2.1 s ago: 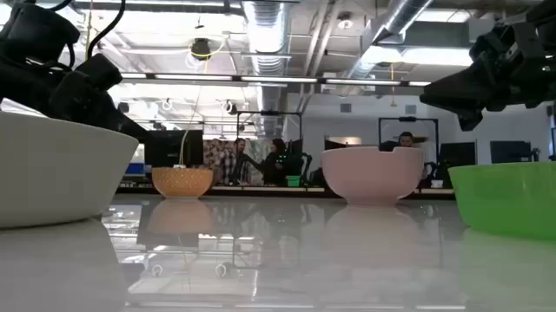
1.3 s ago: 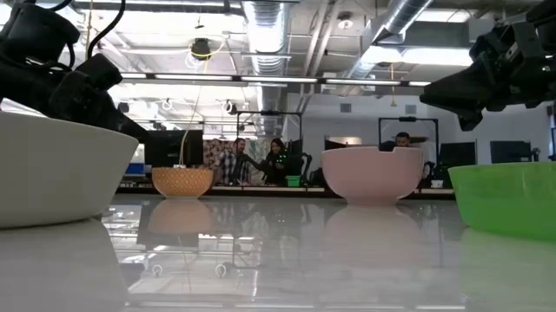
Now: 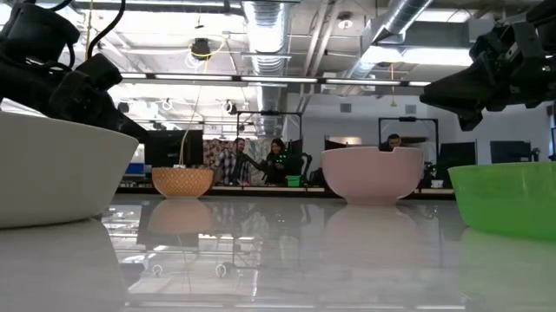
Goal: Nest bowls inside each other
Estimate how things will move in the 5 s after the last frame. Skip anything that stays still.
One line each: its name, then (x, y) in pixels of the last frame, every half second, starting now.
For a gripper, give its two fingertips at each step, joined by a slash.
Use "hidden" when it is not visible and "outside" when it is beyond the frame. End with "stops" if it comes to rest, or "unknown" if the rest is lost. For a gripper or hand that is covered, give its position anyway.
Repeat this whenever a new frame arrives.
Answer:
white bowl: (19, 168) (19, 168) (19, 168) (19, 168) (19, 168) (21, 166) (49, 152) (157, 128) (285, 86) (351, 109) (367, 153)
right gripper: (424, 90)/(420, 99) (422, 89)/(417, 98) (406, 35)/(402, 45) (269, 42)/(271, 52) (136, 57)/(145, 67) (54, 113)/(70, 122) (119, 197)/(117, 187) (195, 133)/(196, 125) (298, 75)/(301, 70) (350, 101)/(353, 97) (363, 149)/(365, 146)

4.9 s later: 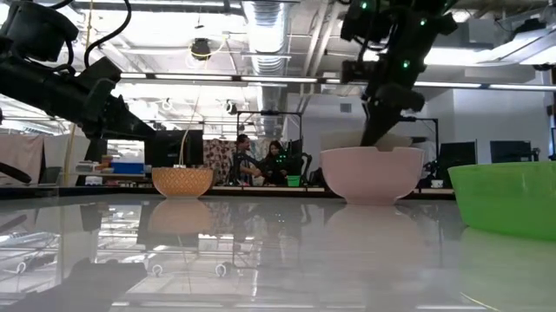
white bowl: (367, 153) (371, 153) (371, 162) (371, 166) (372, 170) stops
orange patterned bowl: (182, 182) (182, 182) (182, 182) (182, 182) (182, 182) (182, 182) (182, 182) (184, 181) (194, 172) (254, 121) (316, 110)
right gripper: (362, 149)/(364, 146) (367, 149)/(368, 146) (377, 156)/(375, 153) (346, 131)/(346, 129) (314, 107)/(317, 105) (228, 116)/(233, 117) (186, 155)/(190, 155) (176, 182)/(179, 178) (184, 181)/(187, 176) (246, 124)/(249, 119) (309, 111)/(311, 106)

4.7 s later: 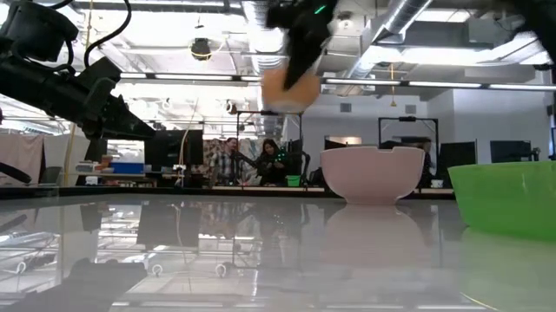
orange patterned bowl: (290, 90) (333, 123) (367, 149) hidden hidden hidden hidden hidden hidden hidden hidden
green plastic bowl: (526, 199) (526, 199) (526, 199) (526, 199) (526, 199) (526, 199) (526, 199) (526, 199) (526, 199) (529, 198) (517, 170)
right gripper: (285, 90)/(288, 85) (325, 125)/(327, 120) (358, 156)/(360, 152) (366, 170)/(367, 166) (368, 168)/(367, 164) (367, 152)/(366, 149) (379, 108)/(377, 105) (449, 95)/(443, 91) (537, 154)/(531, 148) (554, 206)/(554, 197) (530, 181)/(529, 174)

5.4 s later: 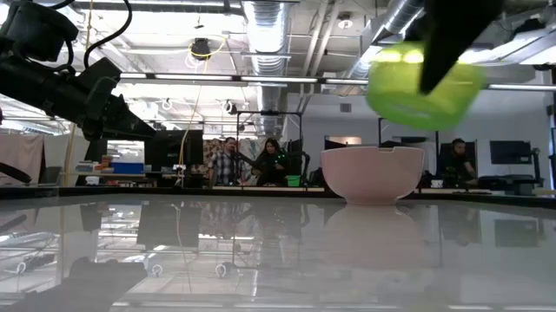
green plastic bowl: (425, 86) (374, 115) (374, 143) (374, 152) hidden hidden hidden hidden hidden hidden hidden
right gripper: (425, 94)/(423, 88) (367, 127)/(368, 122) (369, 153)/(370, 148) (373, 162)/(374, 158) (373, 155)/(373, 151) (371, 145)/(371, 142) (371, 120)/(371, 118) (372, 72)/(374, 72) (377, 80)/(379, 84) (400, 92)/(400, 96) (426, 101)/(426, 106)

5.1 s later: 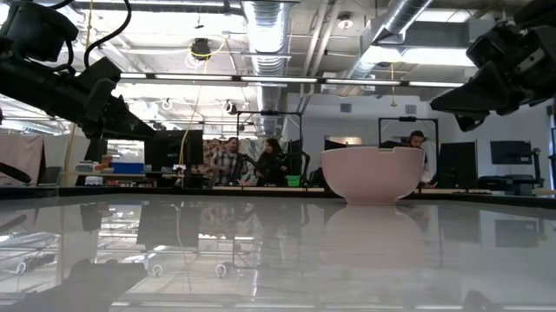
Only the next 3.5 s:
right gripper: (431, 103)/(431, 107) (442, 95)/(442, 100) (439, 105)/(439, 110) stops

